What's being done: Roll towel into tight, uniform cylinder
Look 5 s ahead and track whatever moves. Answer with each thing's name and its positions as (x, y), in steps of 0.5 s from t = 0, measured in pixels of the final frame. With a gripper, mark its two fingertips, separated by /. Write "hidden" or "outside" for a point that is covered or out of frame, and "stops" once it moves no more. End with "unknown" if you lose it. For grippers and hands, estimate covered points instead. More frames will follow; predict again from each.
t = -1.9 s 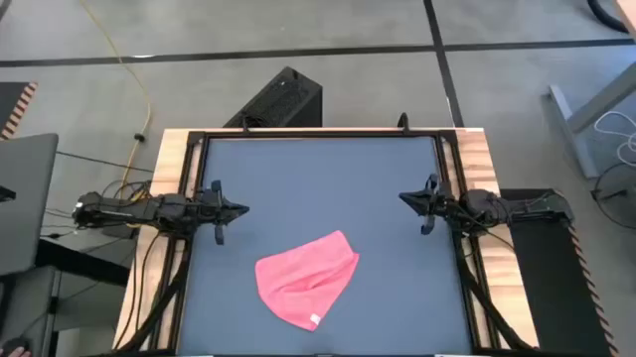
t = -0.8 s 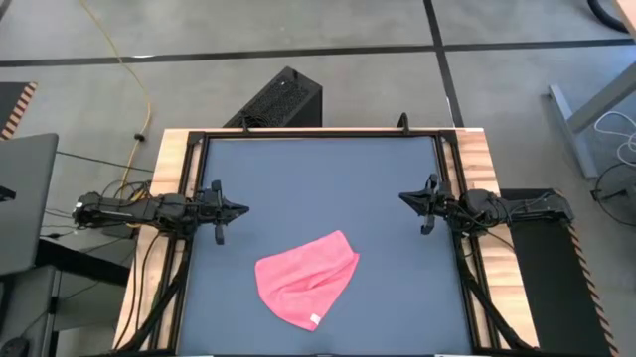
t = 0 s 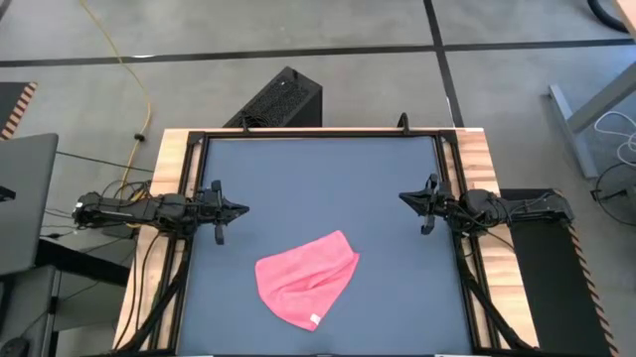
pink towel: (306, 279) (306, 279) (306, 279) (306, 279) (306, 279) (306, 279) (306, 279) (306, 279) (304, 272) (301, 264) (300, 263)
robot's left gripper: (249, 209)/(249, 209) (249, 208)/(249, 208) (249, 206)/(249, 206) (257, 216)/(257, 216) (278, 247)/(278, 247) (287, 272)/(287, 273) (283, 267)/(281, 276) (275, 260)/(274, 269) (271, 246)/(271, 247) (262, 231)/(262, 231) (263, 235)/(263, 235)
robot's right gripper: (399, 196)/(399, 194) (399, 196)/(399, 194) (411, 174)/(411, 173) (393, 190)/(392, 189) (328, 254)/(328, 252) (313, 297)/(312, 291) (306, 328)/(303, 316) (307, 336)/(304, 327) (321, 297)/(321, 297) (333, 258)/(333, 258) (311, 235)/(312, 229)

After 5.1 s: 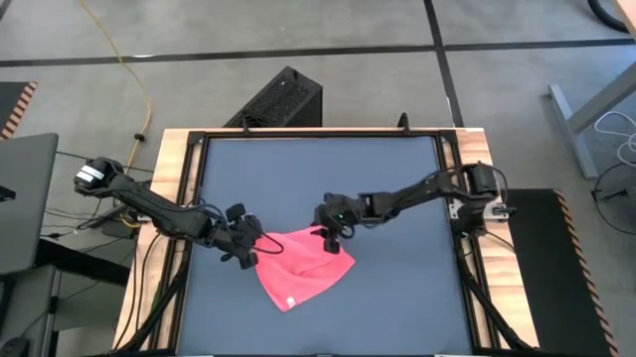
pink towel: (300, 263) (301, 264) (304, 262) (306, 216) (306, 188) (300, 243) (299, 264) (299, 252) stops
robot's left gripper: (263, 236)/(263, 236) (263, 240)/(263, 240) (268, 247)/(268, 247) (269, 197)/(269, 197) (273, 221)/(273, 221) (266, 294)/(266, 294) (264, 299)/(264, 299) (266, 253)/(266, 253) (270, 233)/(270, 233) (253, 216)/(254, 222) (262, 256)/(262, 264)
robot's right gripper: (309, 234)/(310, 225) (312, 234)/(313, 222) (314, 230)/(314, 229) (322, 163)/(322, 163) (333, 210)/(333, 210) (331, 301)/(331, 301) (334, 298)/(334, 297) (327, 254)/(327, 254) (328, 230)/(329, 229) (332, 235)/(334, 226) (335, 259)/(336, 250)

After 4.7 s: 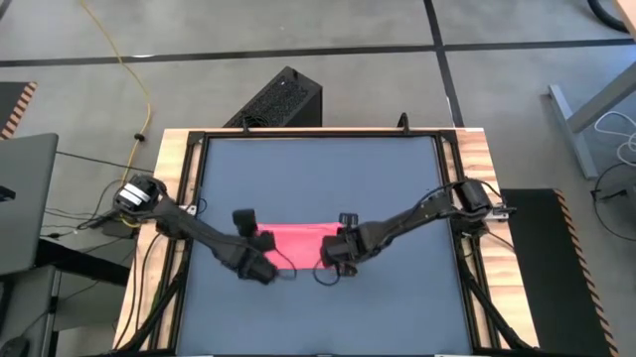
pink towel: (299, 247) (294, 251) (289, 256) (285, 256) (282, 256) (283, 275) (288, 268) (293, 257) (295, 252) stops
robot's left gripper: (259, 229)/(260, 237) (255, 244)/(255, 251) (255, 228)/(257, 236) (261, 247)/(261, 255) (260, 220)/(261, 228) (271, 239)/(271, 247) (290, 289)/(288, 298) (296, 294)/(294, 303) (292, 275)/(292, 279) (289, 240)/(289, 240) (291, 231)/(291, 231)
robot's right gripper: (337, 246)/(338, 236) (334, 288)/(334, 280) (314, 268)/(313, 260) (300, 252)/(299, 245) (299, 279)/(298, 274) (301, 246)/(301, 241) (309, 235)/(310, 230) (312, 217)/(313, 212) (311, 213)/(312, 208) (307, 258)/(307, 252) (302, 290)/(301, 285)

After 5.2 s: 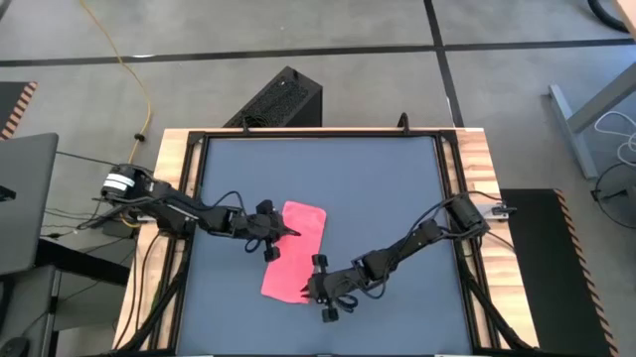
pink towel: (294, 252) (297, 252) (298, 253) (299, 254) (299, 254) (299, 252) (297, 247) (295, 244) (292, 241) stops
robot's left gripper: (291, 231)/(291, 231) (290, 232)/(290, 232) (289, 229)/(289, 229) (298, 227)/(298, 227) (294, 201)/(294, 201) (298, 205)/(298, 205) (287, 203)/(287, 203) (271, 198)/(271, 198) (272, 223)/(273, 227) (274, 275)/(272, 283) (280, 285)/(277, 293)
robot's right gripper: (300, 296)/(300, 291) (303, 298)/(302, 294) (307, 304)/(306, 300) (302, 287)/(302, 283) (307, 275)/(307, 271) (307, 274)/(307, 270) (312, 277)/(312, 273) (322, 276)/(321, 272) (322, 279)/(322, 275) (316, 286)/(314, 280) (315, 290)/(311, 276)

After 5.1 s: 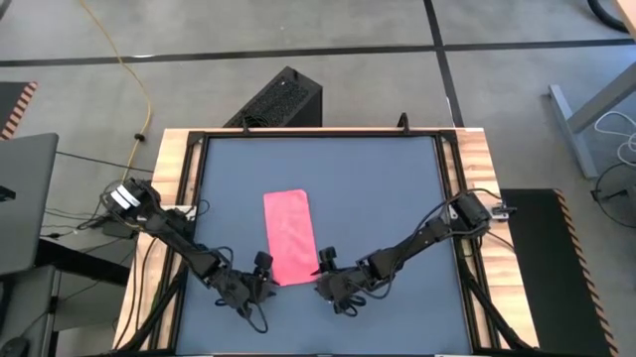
robot's left gripper: (281, 285)/(278, 293) (279, 280)/(277, 287) (274, 281)/(274, 282) (270, 295)/(270, 295) (271, 303)/(271, 303) (281, 289)/(281, 289) (290, 289)/(290, 289) (296, 282)/(296, 282) (292, 281)/(292, 281) stops
robot's right gripper: (314, 288)/(311, 274) (317, 280)/(315, 268) (320, 276)/(319, 273) (319, 284)/(319, 284) (316, 277)/(316, 277) (319, 275)/(319, 275) (319, 273)/(319, 273) (320, 274)/(320, 273) (319, 275)/(320, 273) (319, 279)/(322, 272) (320, 290)/(318, 280)

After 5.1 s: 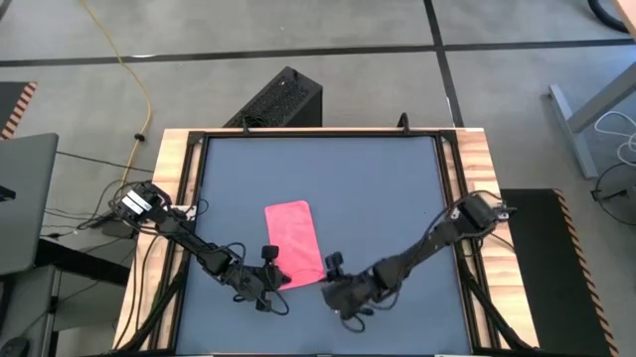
robot's left gripper: (291, 279)/(291, 279) (291, 279)/(291, 279) (291, 279)/(291, 279) (289, 280)/(289, 280) (287, 286)/(287, 286) (285, 289)/(285, 289) (285, 290)/(285, 290) (279, 284)/(278, 288) (278, 287)/(276, 296) (281, 285)/(278, 297) (283, 286)/(281, 298)
robot's right gripper: (321, 289)/(318, 280) (318, 283)/(317, 275) (321, 280)/(320, 272) (321, 276)/(321, 274) (317, 277)/(317, 277) (315, 278)/(315, 278) (316, 273)/(316, 272) stops

